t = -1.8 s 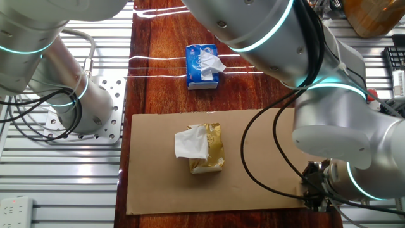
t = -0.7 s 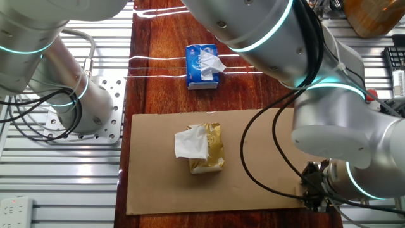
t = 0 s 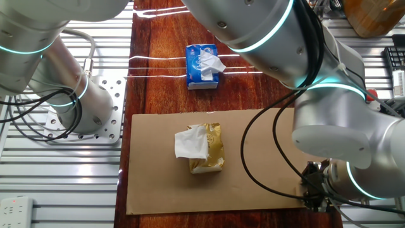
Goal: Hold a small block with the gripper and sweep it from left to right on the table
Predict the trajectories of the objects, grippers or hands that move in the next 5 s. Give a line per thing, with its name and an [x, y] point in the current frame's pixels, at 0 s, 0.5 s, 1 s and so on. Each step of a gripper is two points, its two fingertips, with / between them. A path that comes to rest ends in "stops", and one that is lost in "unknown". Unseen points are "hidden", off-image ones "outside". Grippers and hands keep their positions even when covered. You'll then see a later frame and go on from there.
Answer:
small wooden block: [303, 191] [303, 191] [303, 191] [303, 191] [301, 191] [299, 191] [298, 191] [295, 191] [293, 191] stops
gripper: [302, 185]/[303, 196] [302, 186]/[303, 196] [301, 186]/[302, 196] [302, 186]/[303, 196] [301, 186]/[302, 196] [300, 186]/[301, 196] [297, 186]/[298, 196] [295, 186]/[296, 197] [292, 186]/[293, 196] stops

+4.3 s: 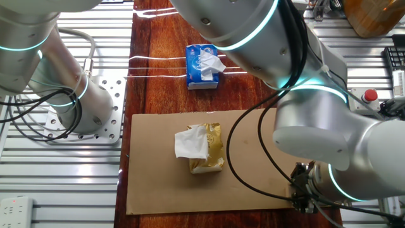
small wooden block: [292, 191] [292, 191] [291, 191] [289, 191] [285, 192] [282, 192] [280, 192] [277, 192] [275, 192] [272, 191] [269, 191]
gripper: [292, 186]/[292, 196] [291, 186]/[292, 197] [290, 186]/[291, 197] [288, 186]/[289, 197] [285, 187]/[286, 197] [283, 187]/[283, 197] [280, 188]/[281, 198] [277, 187]/[278, 198] [275, 187]/[275, 197] [272, 187]/[272, 197] [269, 186]/[269, 197]

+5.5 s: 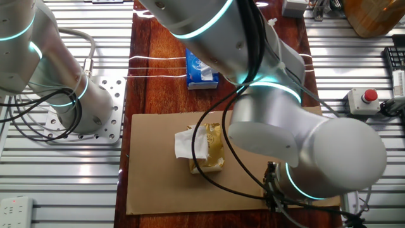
small wooden block: [267, 191] [265, 191] [262, 191] [261, 191] [260, 191] stops
gripper: [267, 186]/[267, 196] [265, 186]/[265, 196] [262, 185]/[262, 195] [261, 186]/[261, 196] stops

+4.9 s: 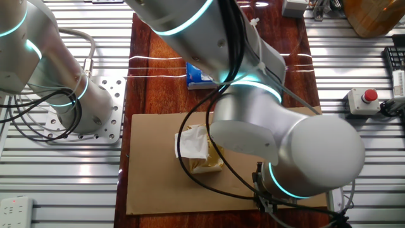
gripper: [258, 187]/[258, 197] [257, 186]/[257, 196] [257, 186]/[258, 196] [257, 186]/[258, 197] [258, 187]/[259, 197] [257, 187]/[258, 197] [258, 186]/[258, 197] [257, 187]/[258, 197] [254, 187]/[255, 197] [253, 187]/[253, 197] [249, 186]/[250, 196]

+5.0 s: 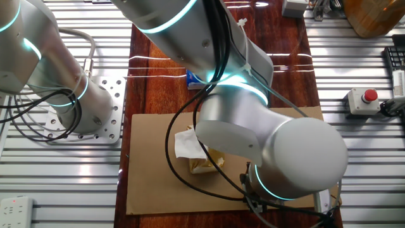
small wooden block: [250, 191] [244, 191] [241, 190] [240, 190] stops
gripper: [249, 186]/[249, 196] [246, 186]/[246, 196] [243, 185]/[244, 195] [240, 184]/[241, 194] [238, 185]/[239, 195] [237, 185]/[238, 195] stops

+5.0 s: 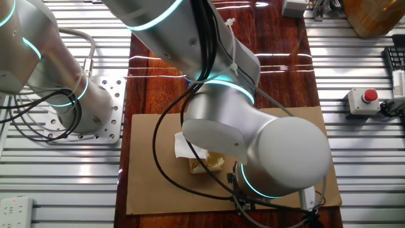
gripper: [236, 183]/[237, 198] [236, 172]/[239, 208] [237, 170]/[240, 207] [245, 170]/[248, 205] [245, 170]/[248, 205] [245, 170]/[248, 205] [245, 170]/[248, 205] [248, 172]/[250, 203] [276, 173]/[279, 196] [274, 172]/[277, 195] [275, 169]/[277, 187]

